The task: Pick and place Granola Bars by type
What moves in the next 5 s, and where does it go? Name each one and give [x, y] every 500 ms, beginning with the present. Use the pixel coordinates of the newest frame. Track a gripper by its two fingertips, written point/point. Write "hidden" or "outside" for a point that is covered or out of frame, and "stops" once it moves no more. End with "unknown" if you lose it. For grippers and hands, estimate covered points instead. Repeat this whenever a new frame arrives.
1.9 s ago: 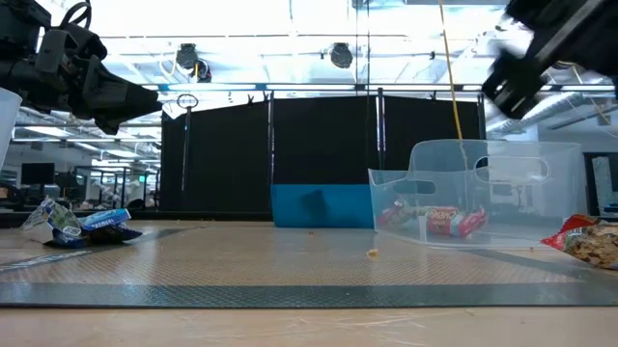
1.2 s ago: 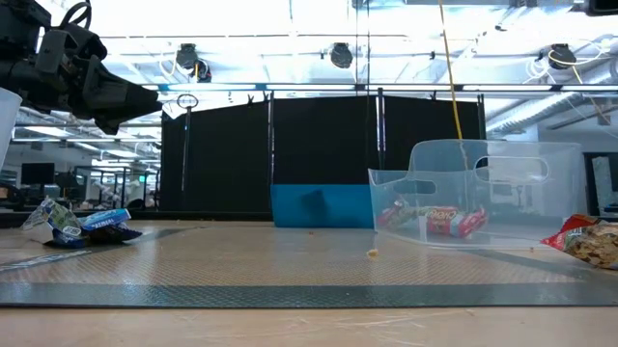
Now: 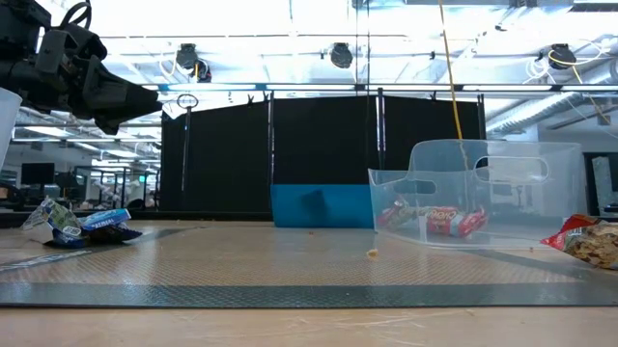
robot's right gripper: outside outside outside outside outside outside outside outside [582, 48]/[582, 48] [487, 60]/[487, 60] [436, 91]/[436, 91]

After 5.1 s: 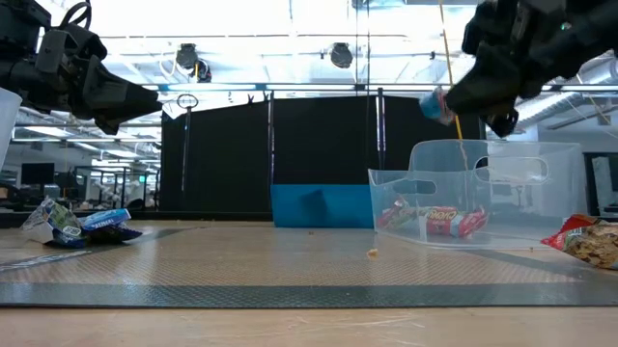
clear plastic bin: [480, 196] [480, 196] [488, 196] [495, 196] [492, 195] [484, 195] stops
teal and red granola bar: [438, 106] [446, 144] [462, 192] [470, 213] [471, 216] [473, 221] stops
red granola bar: [435, 220] [435, 220] [435, 220] [432, 221] [426, 221] [418, 221] stops
robot's right gripper: [435, 108]/[435, 108] [442, 155]/[442, 155] [474, 207]/[474, 207] [472, 223]/[472, 223] [455, 212]/[457, 217] [446, 148]/[450, 164] outside/[495, 11] outside outside outside outside

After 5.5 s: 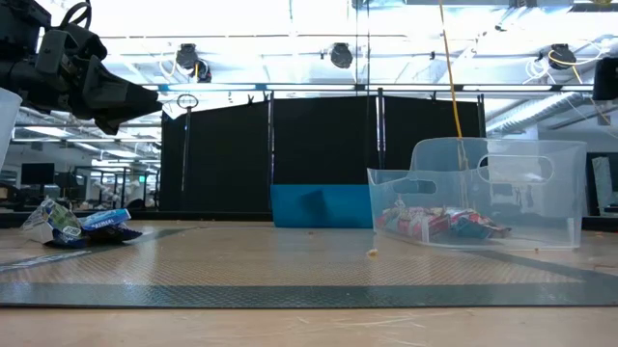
teal and red granola bar: hidden hidden hidden hidden hidden hidden hidden [570, 74] [482, 44] [456, 109] [479, 173]
robot's right gripper: outside outside outside outside outside outside outside [586, 28]/[586, 28] [466, 48]/[466, 48] [439, 121]/[439, 121] [475, 186]/[475, 186]

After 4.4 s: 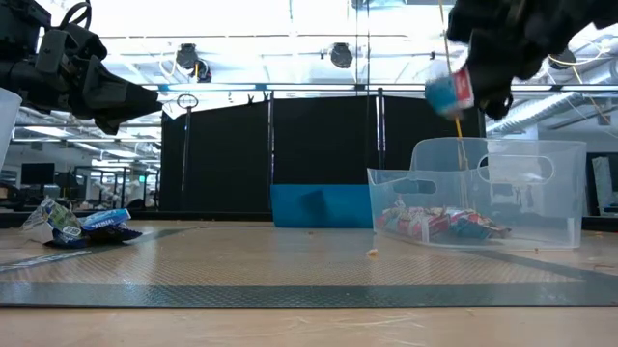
teal and red granola bar: [473, 224] [473, 224] [478, 225] [483, 226] [489, 227] stops
teal and red granola bar: [450, 93] [479, 172] [480, 179] [481, 186] [482, 193] stops
robot's right gripper: [438, 102]/[438, 102] [471, 182]/[471, 182] [472, 176]/[471, 178] [465, 137]/[458, 157] [464, 51]/[456, 69] [487, 56]/[480, 67] [498, 57]/[489, 65] [500, 68]/[490, 74] [513, 58]/[502, 63] [541, 60]/[533, 63] [525, 93]/[521, 95]

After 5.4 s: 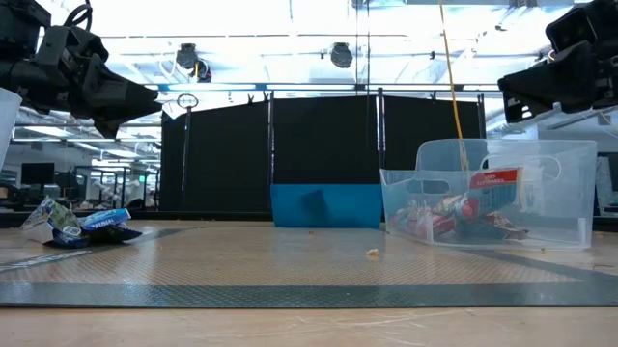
blue oatmeal granola bar: [108, 227] [108, 227] [108, 227] [108, 227] [108, 227] [114, 226] [121, 225] [135, 224] [160, 223] [185, 221] [203, 222]
robot's left gripper: [162, 107]/[158, 97] [160, 108]/[154, 99] [145, 95]/[131, 79] [135, 167]/[133, 149] [102, 175]/[91, 165] [128, 195]/[106, 197] [110, 218]/[84, 221] [139, 217]/[124, 224] [143, 220]/[131, 226] [164, 215]/[179, 206] [181, 209]/[198, 198]

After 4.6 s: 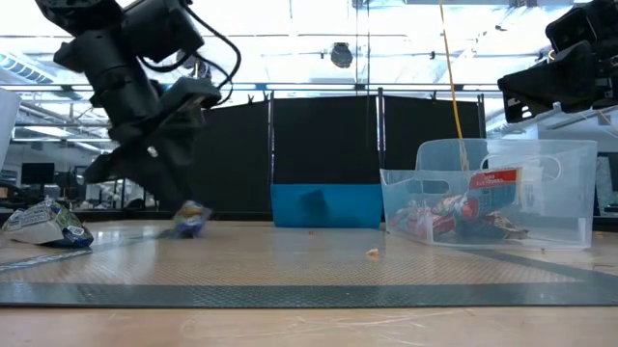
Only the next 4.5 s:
blue oatmeal granola bar: [190, 221] [206, 223] [207, 222] [208, 222] [219, 194] [202, 49] hidden hidden hidden hidden
robot's left gripper: [178, 209]/[193, 198] [174, 213]/[192, 203] [188, 214]/[205, 205] [205, 229]/[221, 219] [222, 184]/[222, 184] [211, 38]/[210, 38] outside outside outside outside

